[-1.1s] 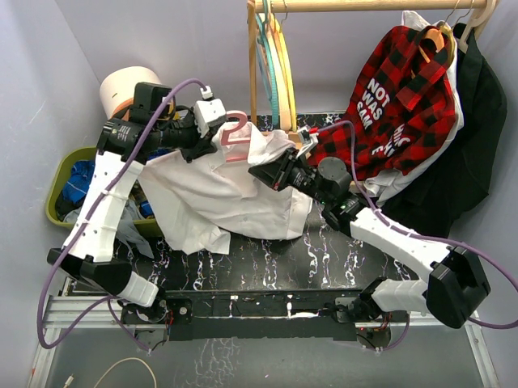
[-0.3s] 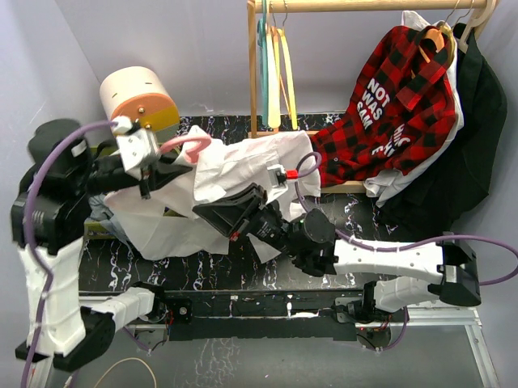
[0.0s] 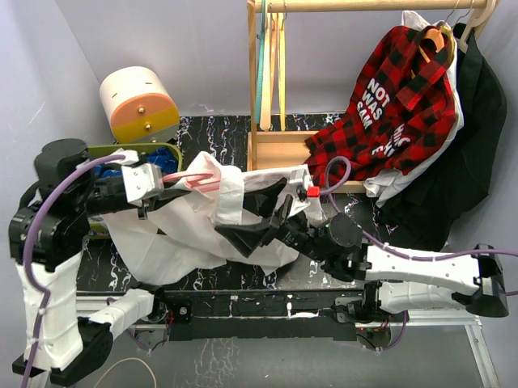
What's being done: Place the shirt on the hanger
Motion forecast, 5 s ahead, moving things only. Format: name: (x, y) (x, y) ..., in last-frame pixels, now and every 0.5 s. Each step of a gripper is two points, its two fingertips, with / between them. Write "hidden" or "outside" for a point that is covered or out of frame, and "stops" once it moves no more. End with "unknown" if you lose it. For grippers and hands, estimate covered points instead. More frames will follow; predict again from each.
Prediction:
white shirt: (206, 220) (211, 227) (214, 232) (214, 232) (214, 232) (219, 229) (224, 227) (250, 212) (273, 193) (302, 179) (323, 159)
pink hanger: (210, 183) (216, 190) (220, 195) (222, 194) (225, 193) (236, 189) (247, 185) (278, 167) (306, 139) (348, 122) (376, 93)
robot's left gripper: (191, 183)/(192, 187) (200, 191)/(200, 195) (201, 195)/(201, 198) (201, 193)/(201, 197) (203, 193)/(203, 196) (204, 187)/(204, 191) (196, 167)/(201, 189) (177, 114)/(199, 144) (117, 94)/(155, 110) (115, 116)/(152, 129) (126, 122)/(160, 132)
robot's right gripper: (215, 225)/(229, 197) (253, 249)/(259, 202) (264, 190)/(273, 160) (275, 195)/(279, 167) (259, 210)/(259, 188) (244, 205)/(244, 202) (273, 208)/(274, 205) (297, 204)/(299, 202) (322, 167)/(326, 166) (362, 155)/(366, 155) (369, 139)/(373, 139)

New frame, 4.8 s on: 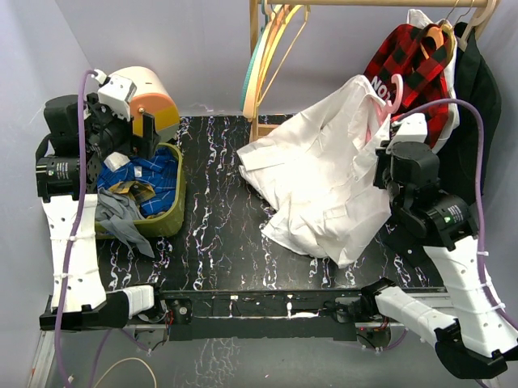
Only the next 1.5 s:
white shirt: (325, 173) (317, 137) (327, 123) (343, 121)
pink hanger: (381, 118) (365, 60) (375, 37) (401, 32)
robot's left gripper: (127, 123)/(161, 136) (127, 121)/(160, 127) (131, 129)/(163, 133) (133, 132)/(164, 135)
robot's right gripper: (379, 161)/(383, 161) (349, 111)/(353, 111) (381, 70)/(385, 70) (392, 73)/(396, 73)

